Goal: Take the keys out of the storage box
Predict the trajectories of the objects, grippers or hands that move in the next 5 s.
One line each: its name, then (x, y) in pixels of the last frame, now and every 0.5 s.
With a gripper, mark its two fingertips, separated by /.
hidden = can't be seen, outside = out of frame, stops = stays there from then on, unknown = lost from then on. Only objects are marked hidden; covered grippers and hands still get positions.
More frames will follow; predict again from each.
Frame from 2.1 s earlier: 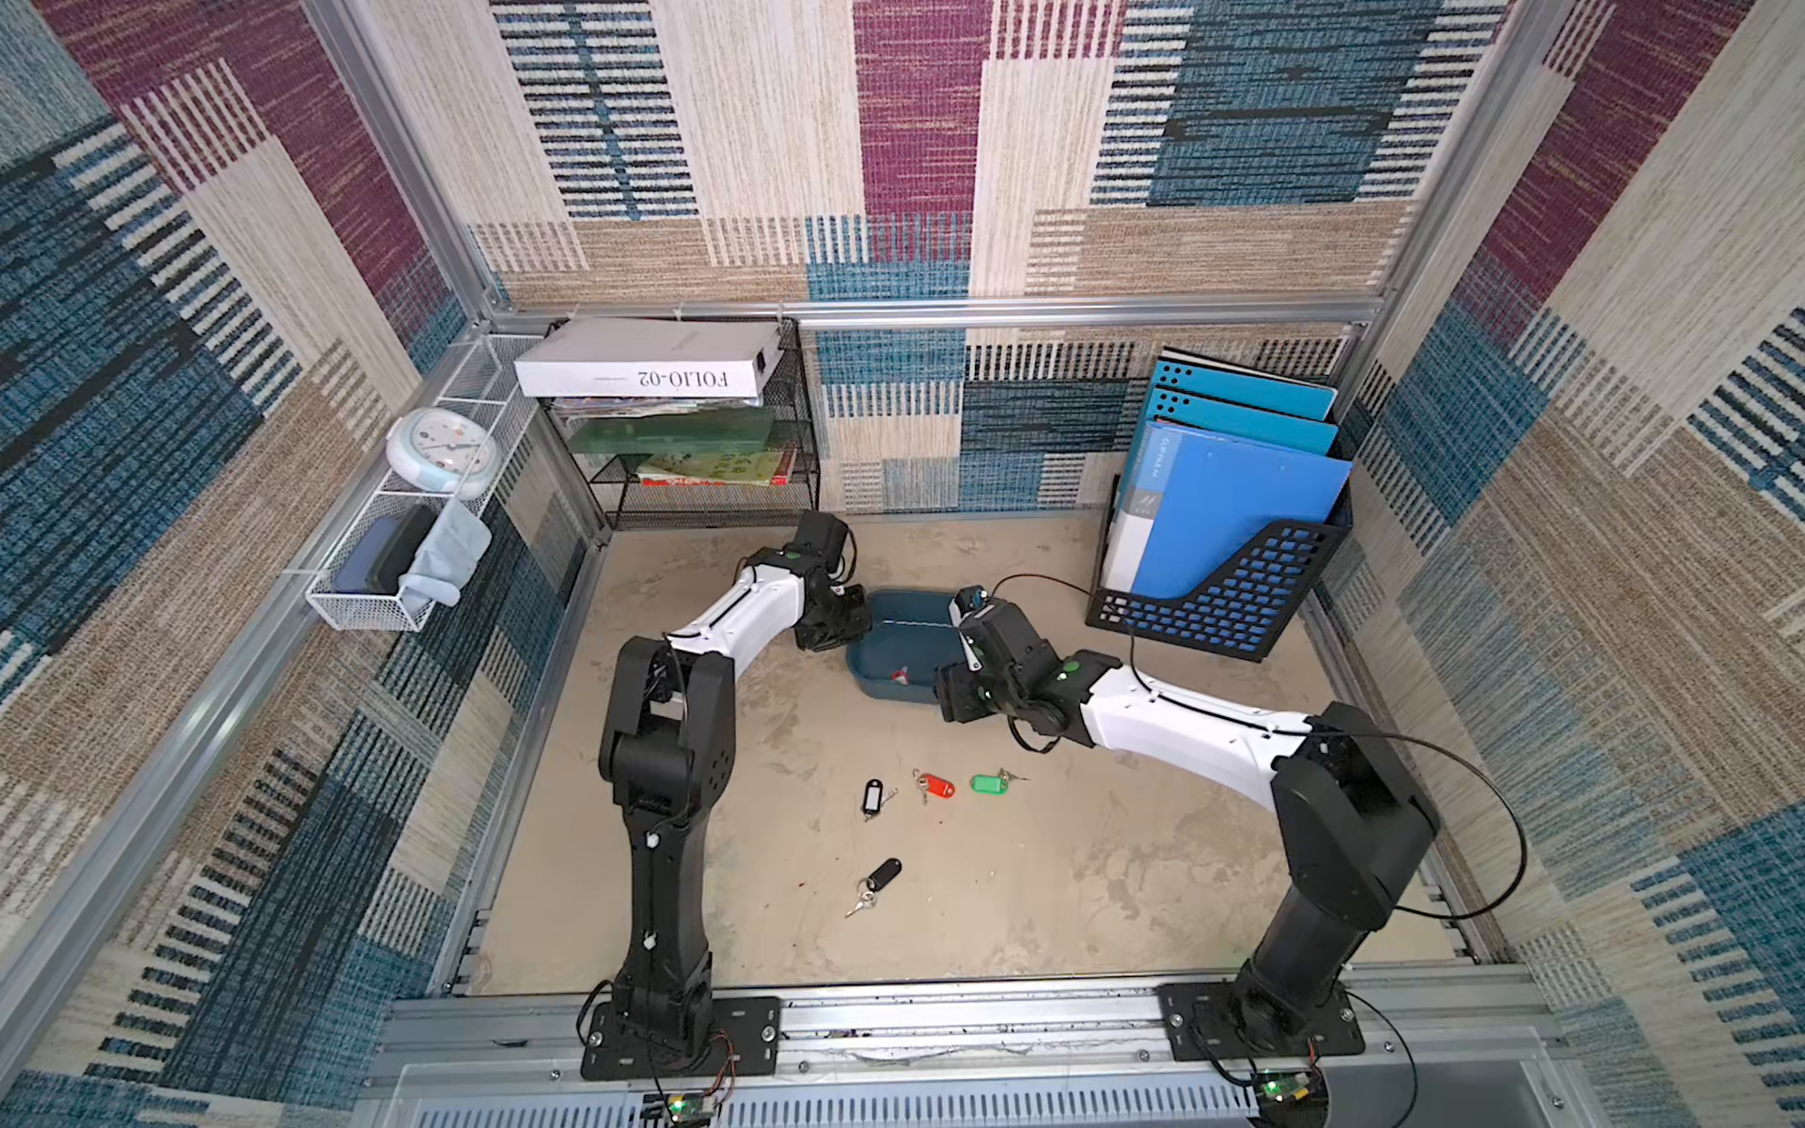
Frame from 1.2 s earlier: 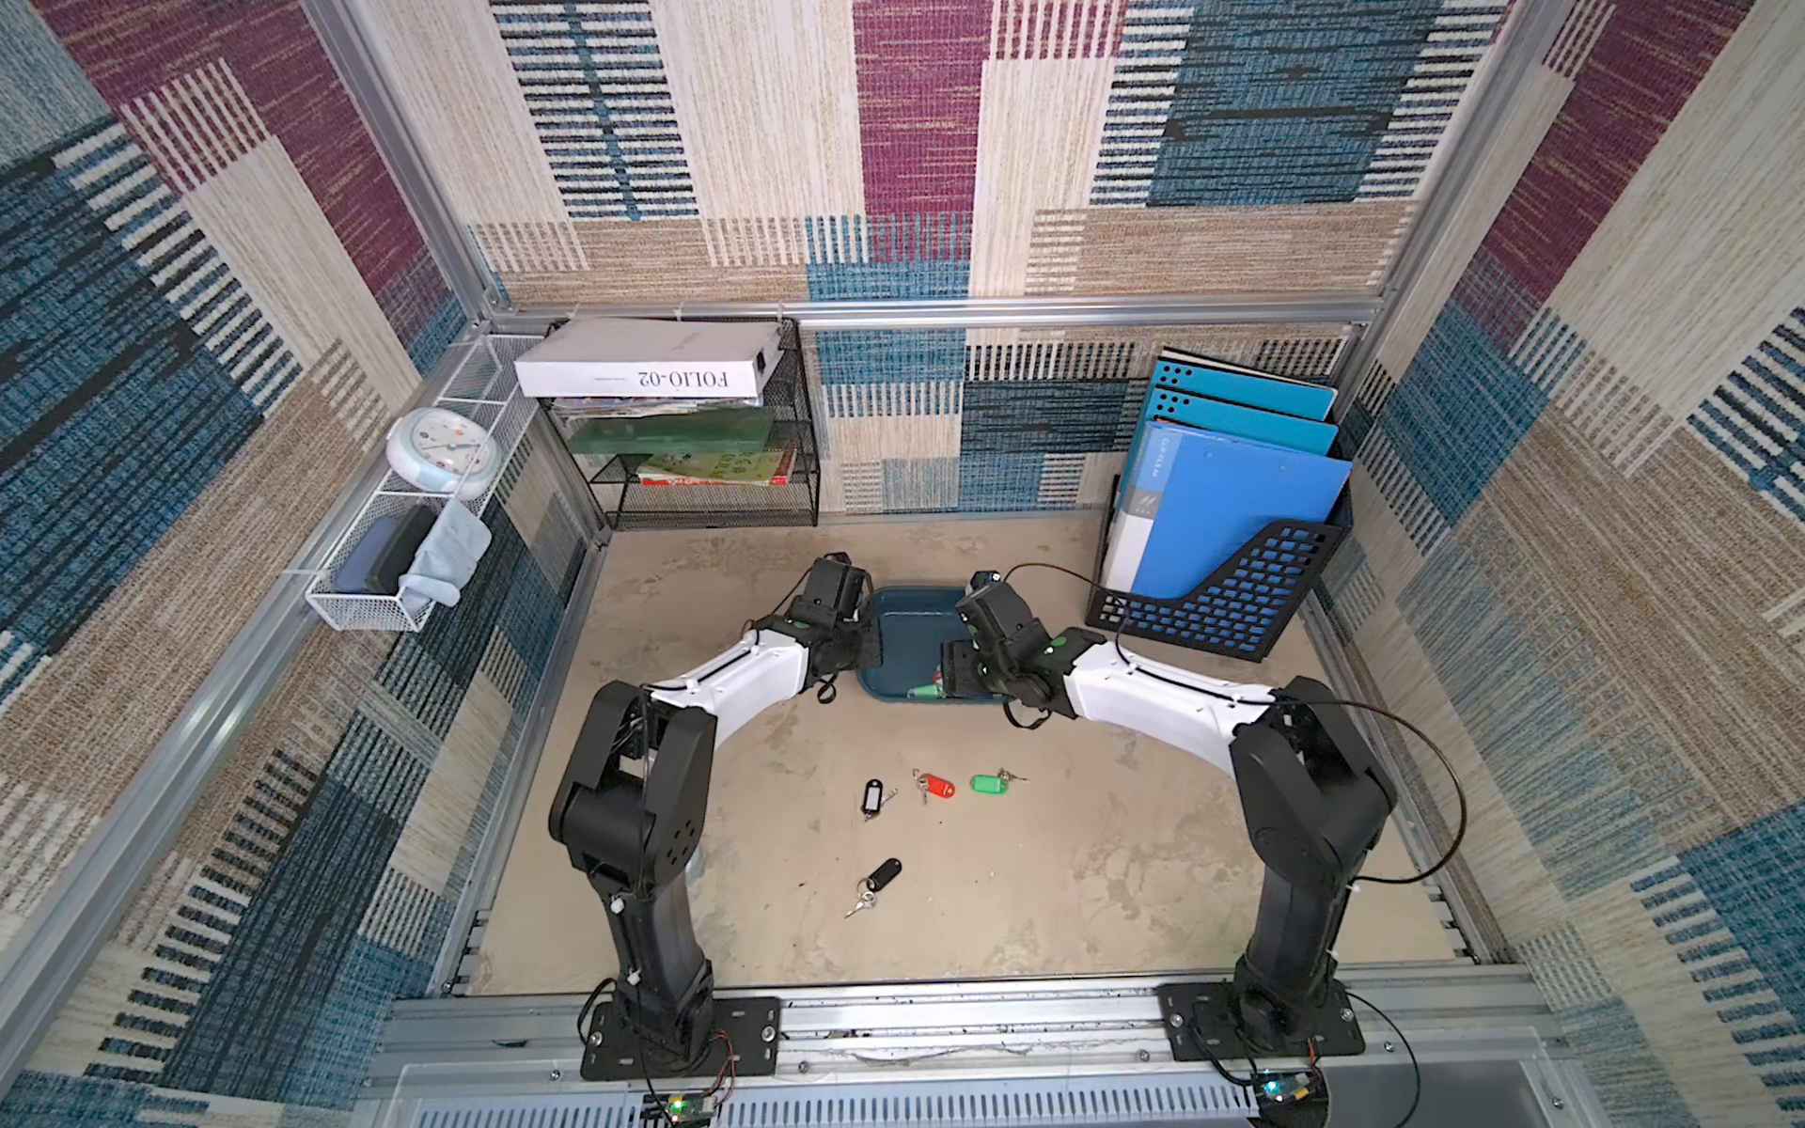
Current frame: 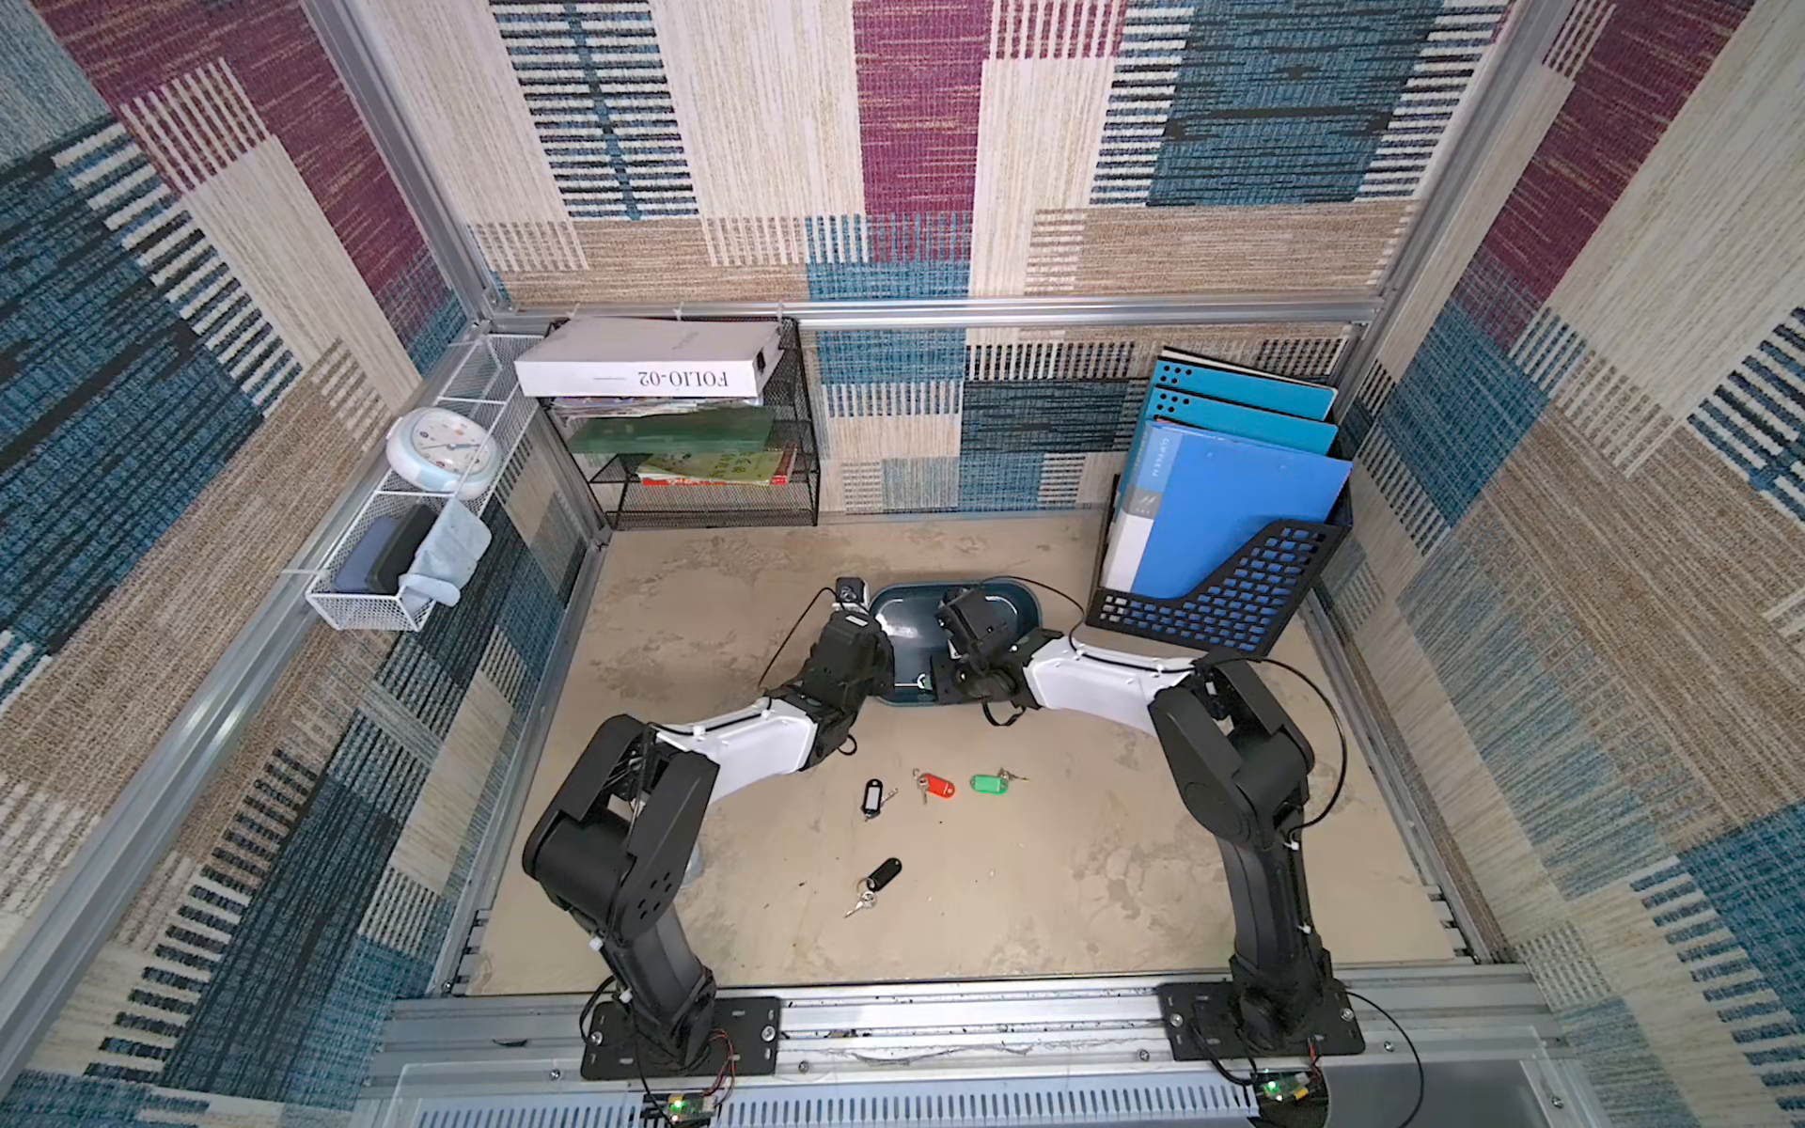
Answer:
key with green tag: (931, 685) hidden hidden (952, 724) (944, 837) stops
robot's right gripper: (935, 681)/(960, 677) (949, 665)/(951, 664) (951, 638)/(953, 637) (961, 725)/(962, 723) (949, 836)/(950, 834) (948, 850)/(954, 842) (955, 729)/(1001, 705) (953, 675)/(997, 671) (956, 691)/(994, 686) (974, 679)/(977, 678) (979, 658)/(981, 658)

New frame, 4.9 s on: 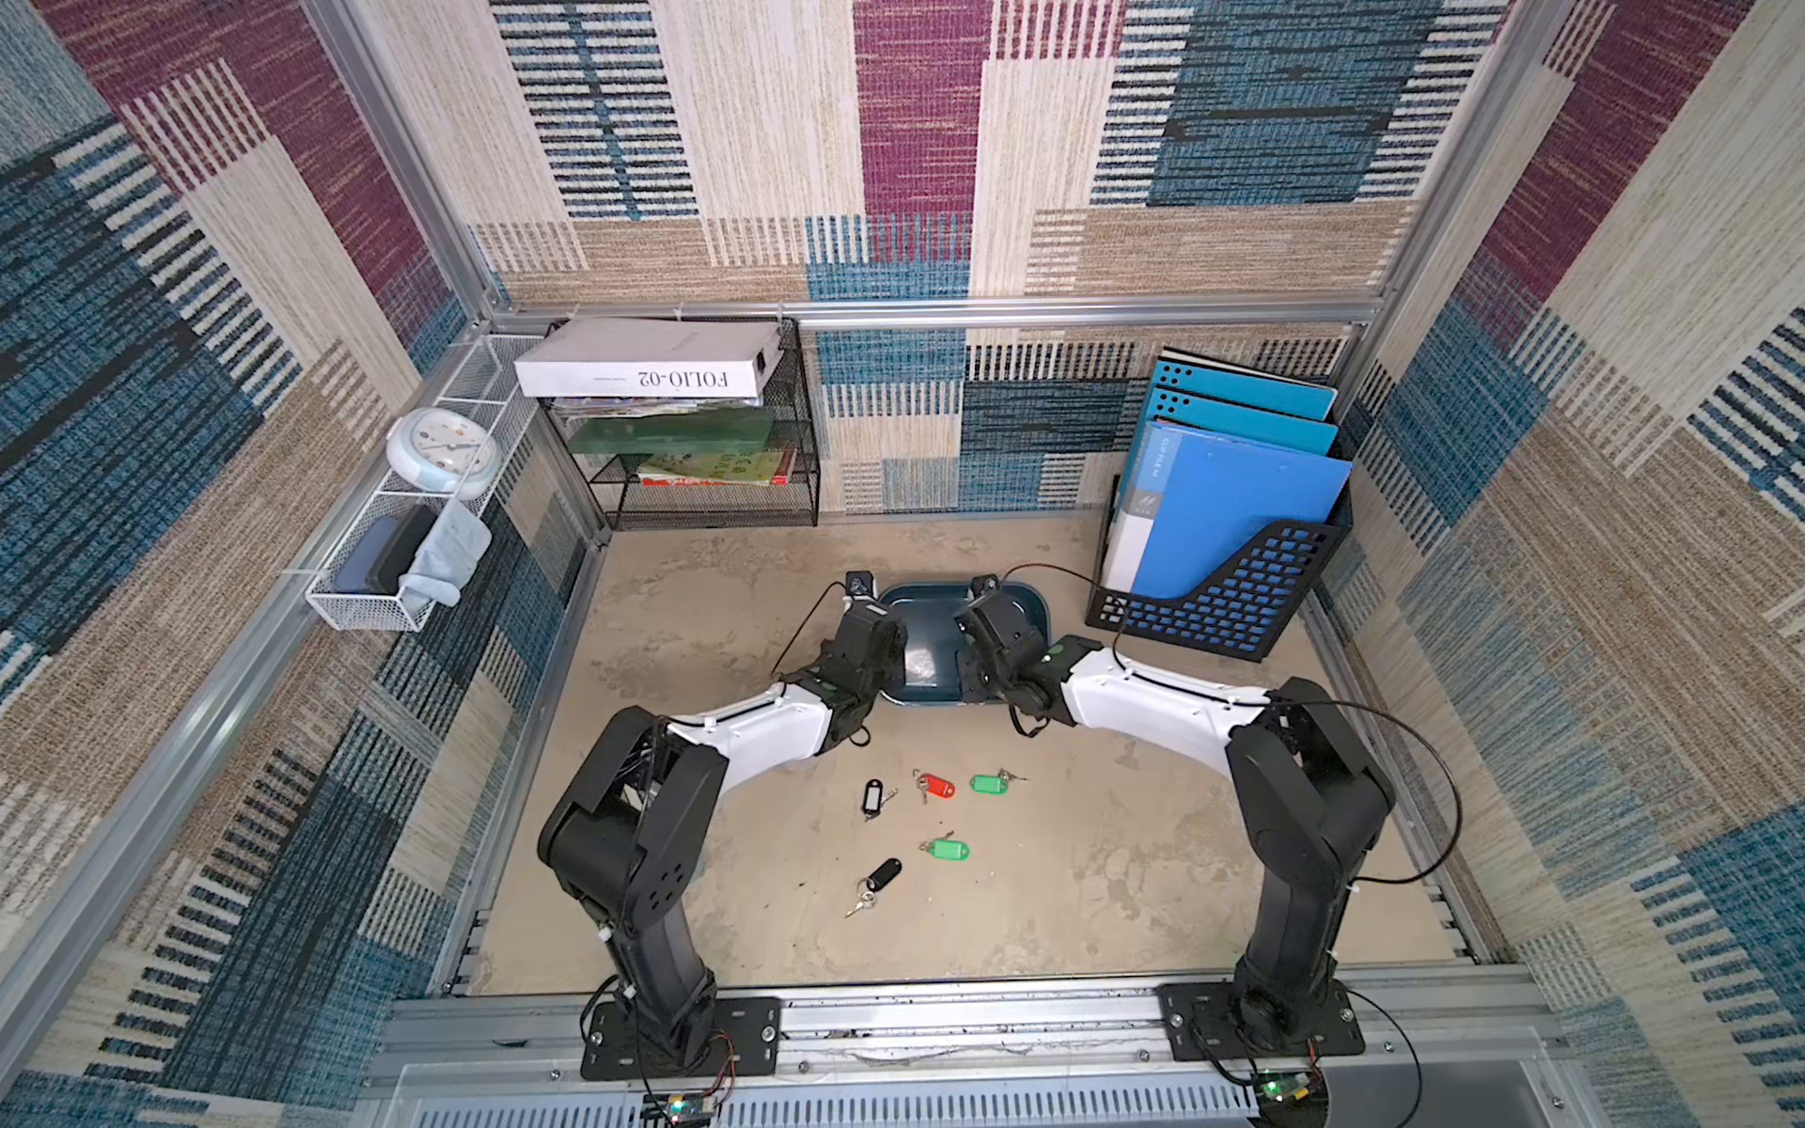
robot's right gripper: (978, 663)/(981, 662) (974, 653)/(976, 652) (955, 632)/(959, 631) (955, 639)/(964, 637) (937, 658)/(971, 649) (948, 662)/(951, 661) (948, 636)/(950, 635) (925, 684)/(962, 670) (939, 707)/(976, 696) (958, 683)/(959, 682) (954, 676)/(989, 666)

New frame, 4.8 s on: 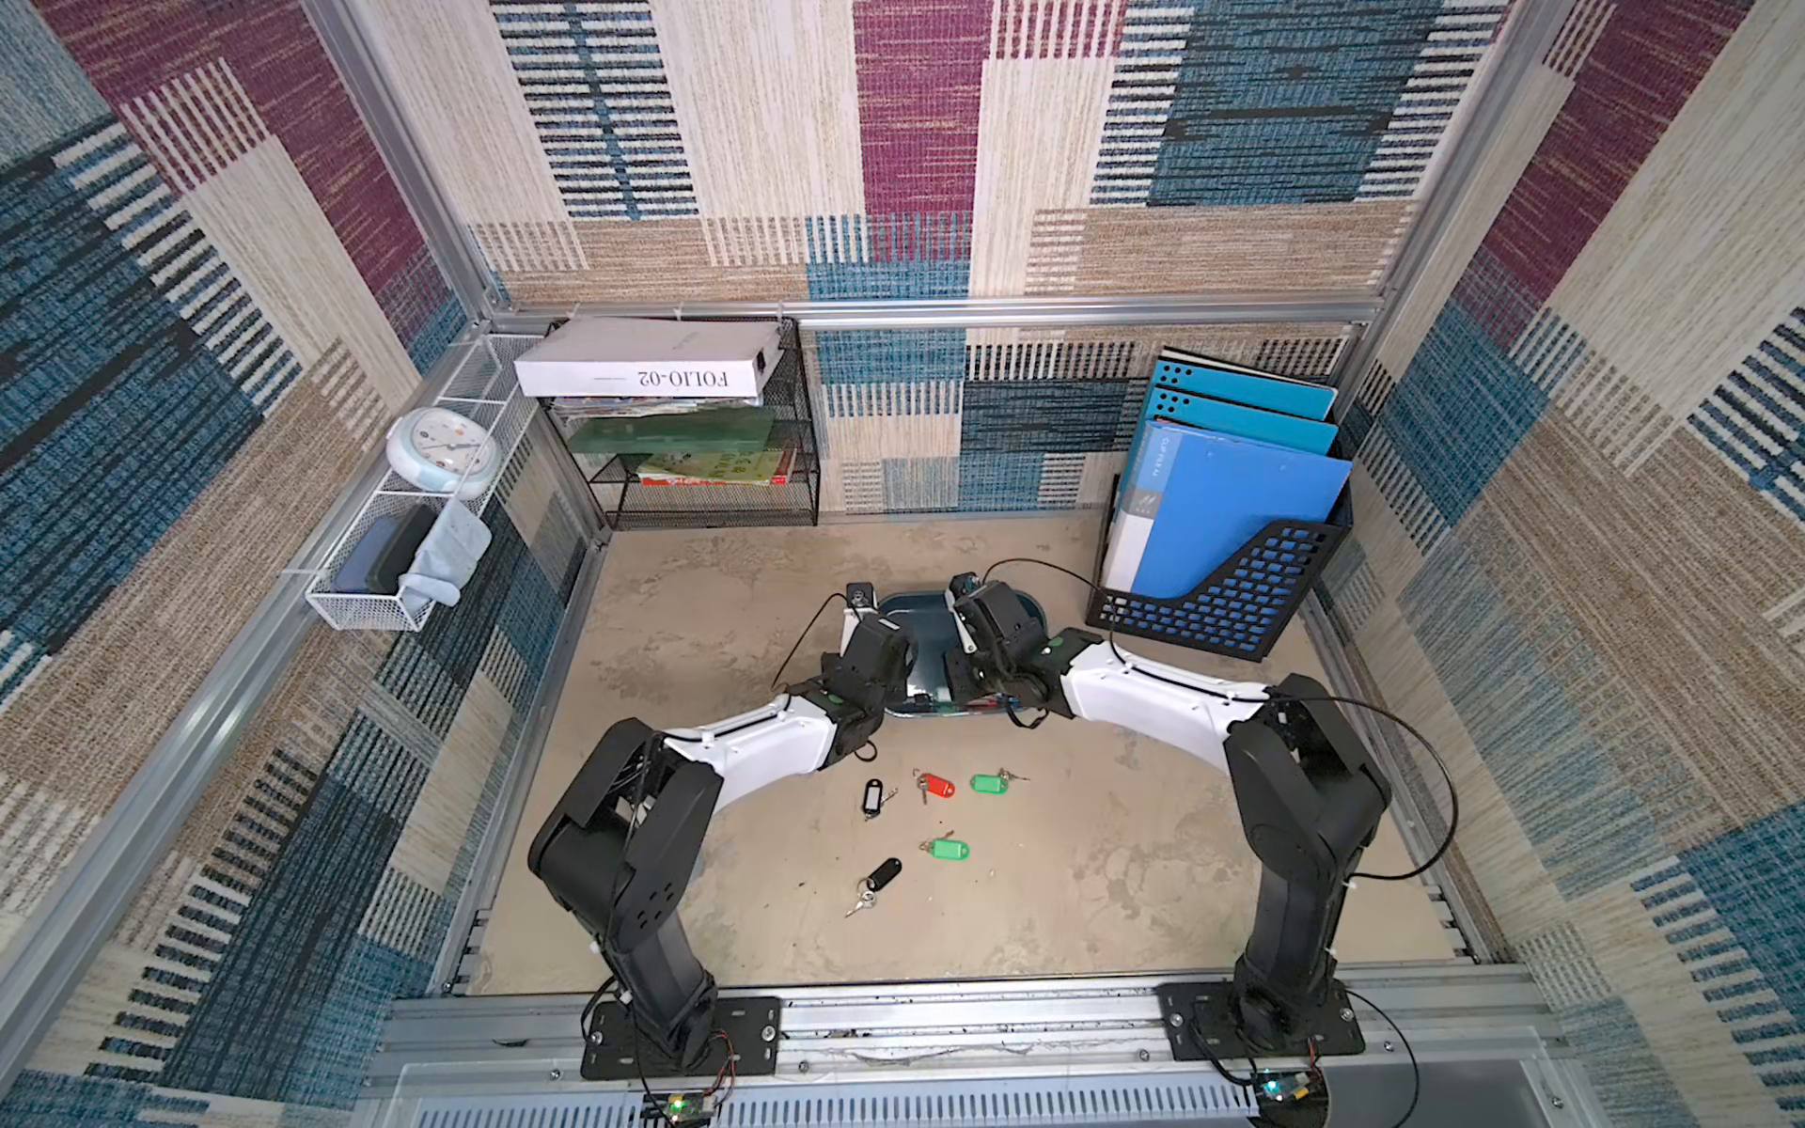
robot's right gripper: (957, 665)/(958, 664) (944, 711)/(1005, 694) (941, 690)/(968, 682) (939, 685)/(941, 685) (921, 701)/(972, 683) (914, 716)/(970, 703) (932, 700)/(946, 697) (944, 682)/(947, 682) (963, 658)/(966, 658) stops

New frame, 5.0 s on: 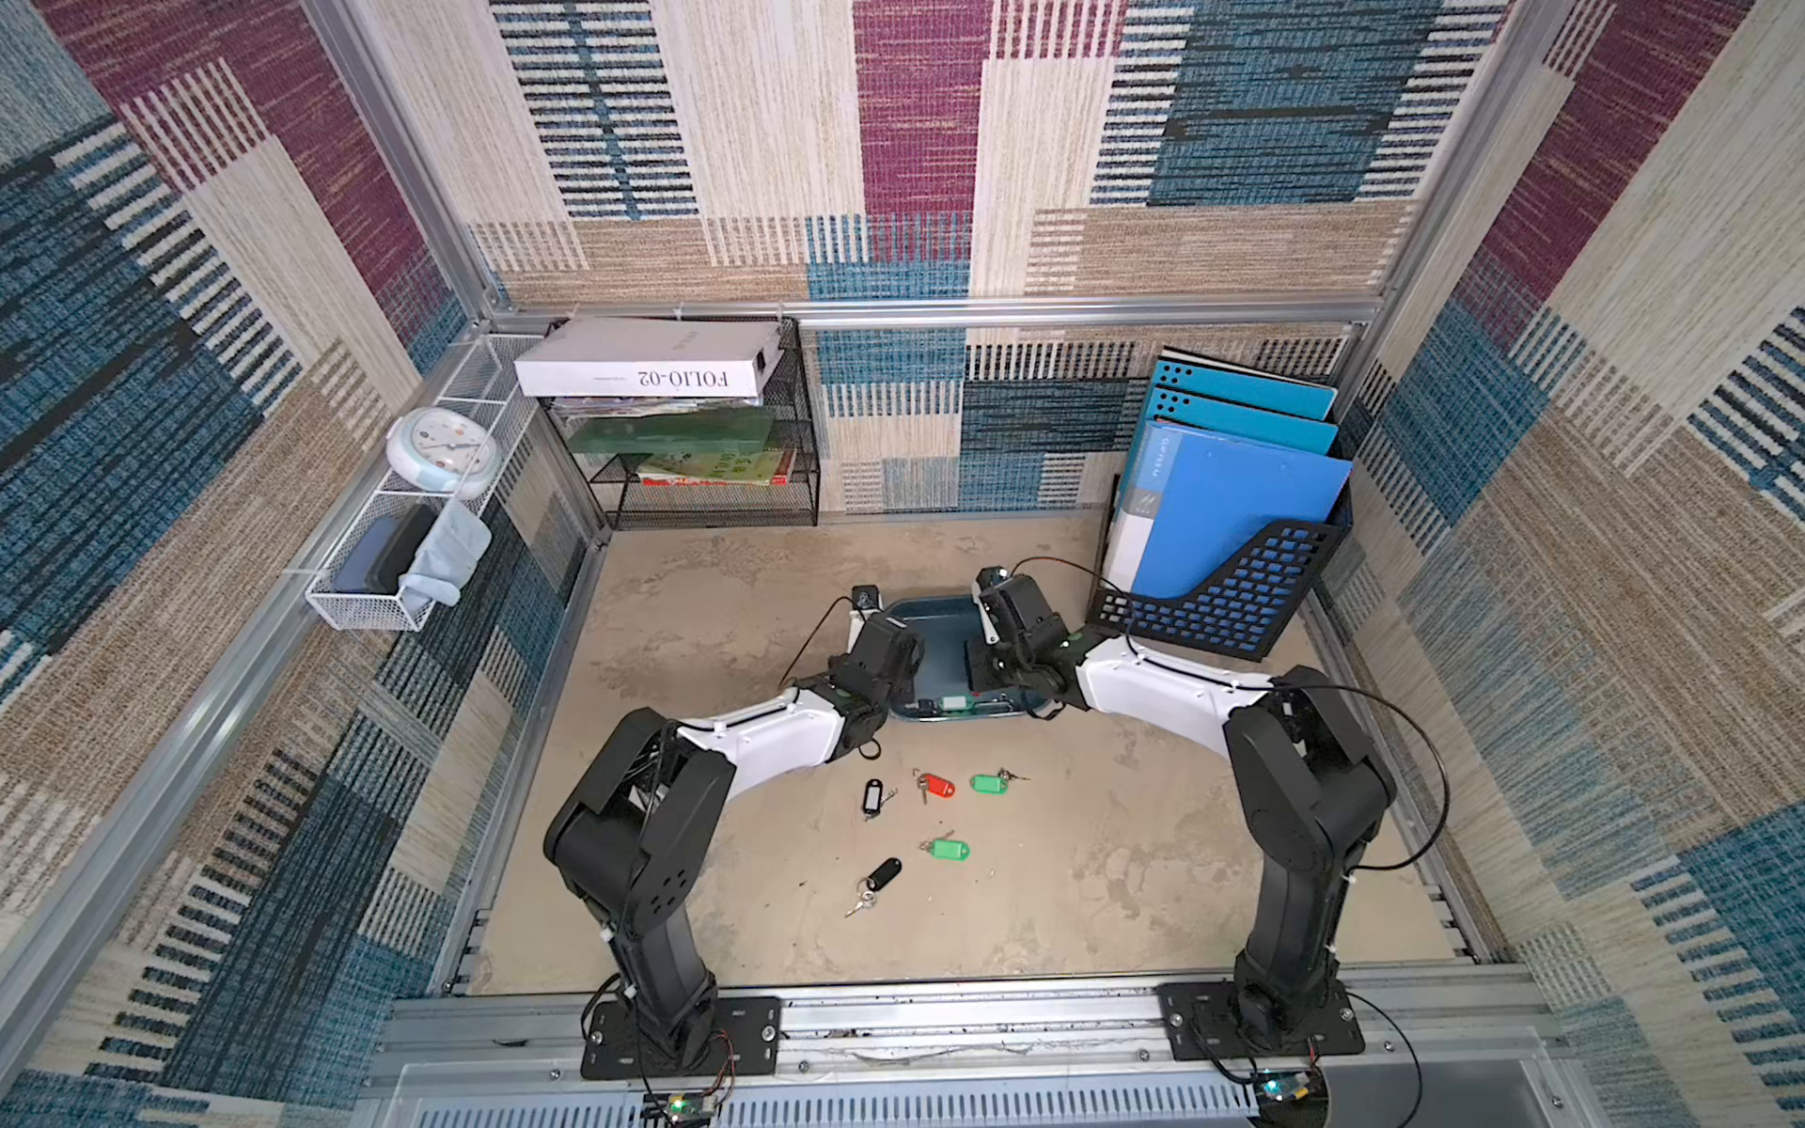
key with red tag: hidden (1007, 694) (998, 807) (1003, 867) (1004, 860) (1001, 860) (997, 861) hidden hidden (998, 889) (1024, 915)
key with blue tag: hidden hidden (1024, 791) (1024, 847) (1018, 843) (1015, 837) (1010, 833) hidden hidden hidden (990, 807)
robot's right gripper: (976, 657)/(978, 656) (1006, 668)/(1009, 667) (1003, 810)/(1005, 809) (1016, 854)/(1018, 853) (1012, 832)/(1014, 831) (1004, 819)/(1032, 809) (1008, 838)/(1041, 824) (963, 843)/(992, 828) (972, 831)/(977, 829) (1016, 871)/(1018, 870) (1011, 905)/(1034, 890)

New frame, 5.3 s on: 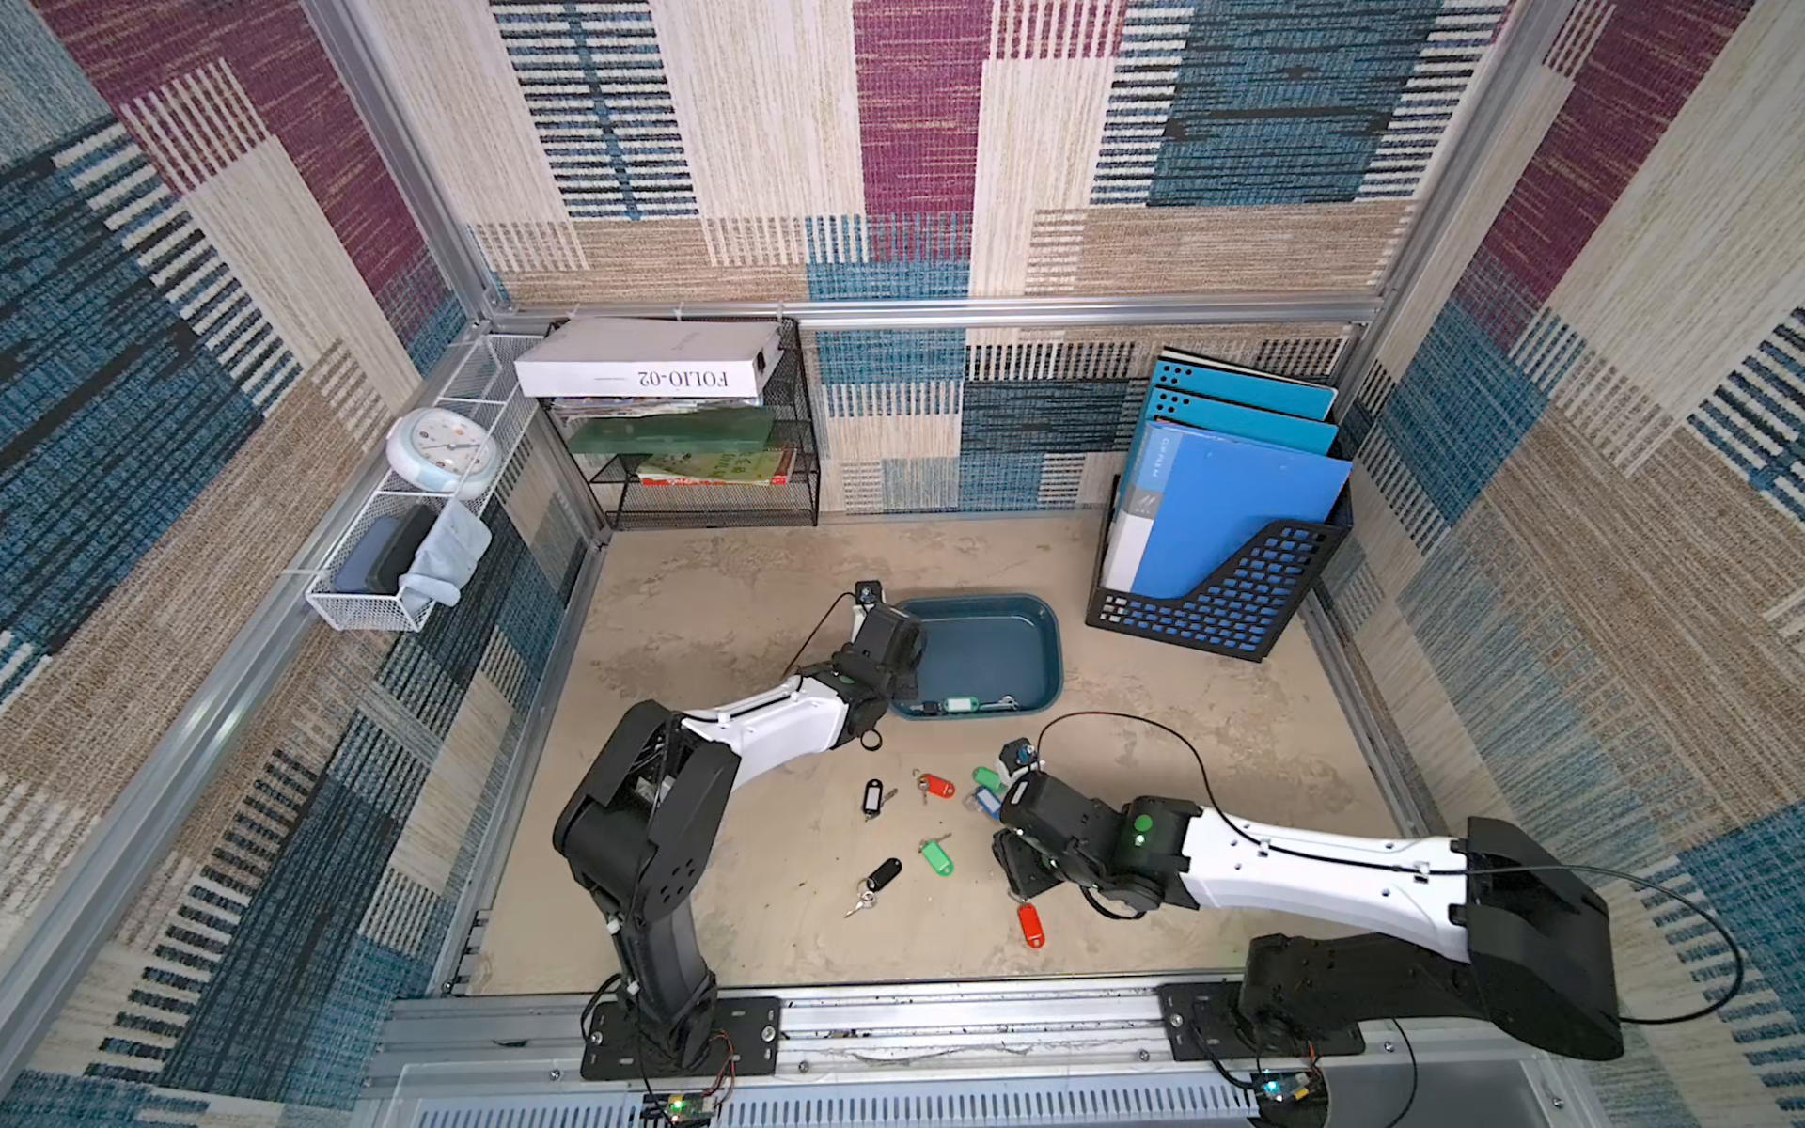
key with blue tag: (990, 807) hidden hidden (1029, 854) stops
robot's right gripper: (996, 851)/(1035, 832) (969, 799)/(995, 789) (989, 811)/(998, 808) (1007, 844)/(1039, 834) (998, 695)/(1038, 693) (957, 710)/(1008, 704) (962, 705)/(1003, 701) (970, 695)/(971, 694) (971, 680)/(974, 680) (915, 709)/(969, 698) (947, 703)/(956, 702)

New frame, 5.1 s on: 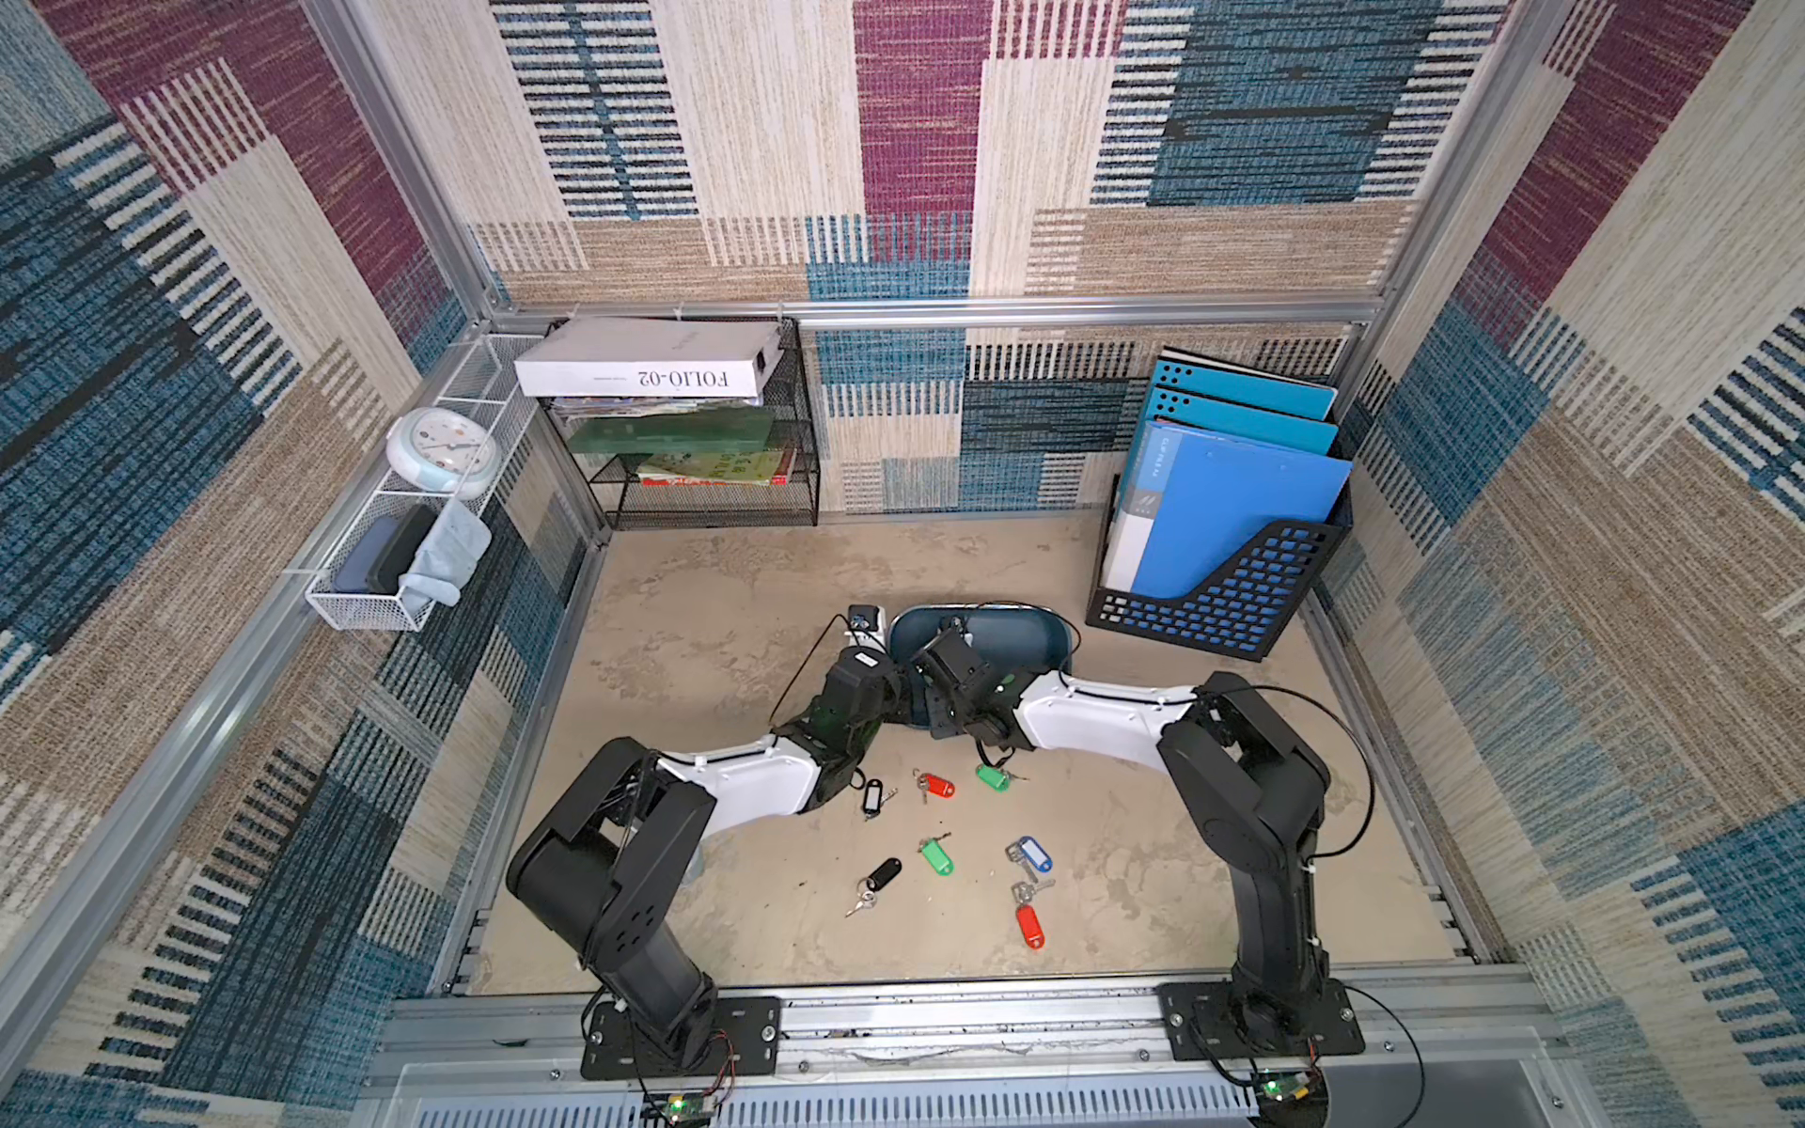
key with pale mint tag: hidden hidden (964, 769) (950, 908) (946, 931) stops
robot's left gripper: (891, 662)/(895, 662) (890, 655)/(894, 655) (886, 648)/(890, 648) (888, 657)/(893, 656) (890, 666)/(895, 665) (888, 669)/(893, 668) (890, 676)/(895, 676) (885, 670)/(900, 670) (854, 639)/(918, 634) (936, 700)/(978, 705) (944, 702)/(988, 710)
robot's right gripper: (952, 700)/(955, 700) (961, 677)/(962, 677) (960, 776)/(961, 775) (956, 898)/(956, 897) (958, 927)/(960, 924) (949, 891)/(984, 851) (1033, 665)/(1093, 669) (1052, 690)/(1055, 690) (1068, 645)/(1072, 646) (1043, 631)/(1047, 631) (1029, 642)/(1033, 641)

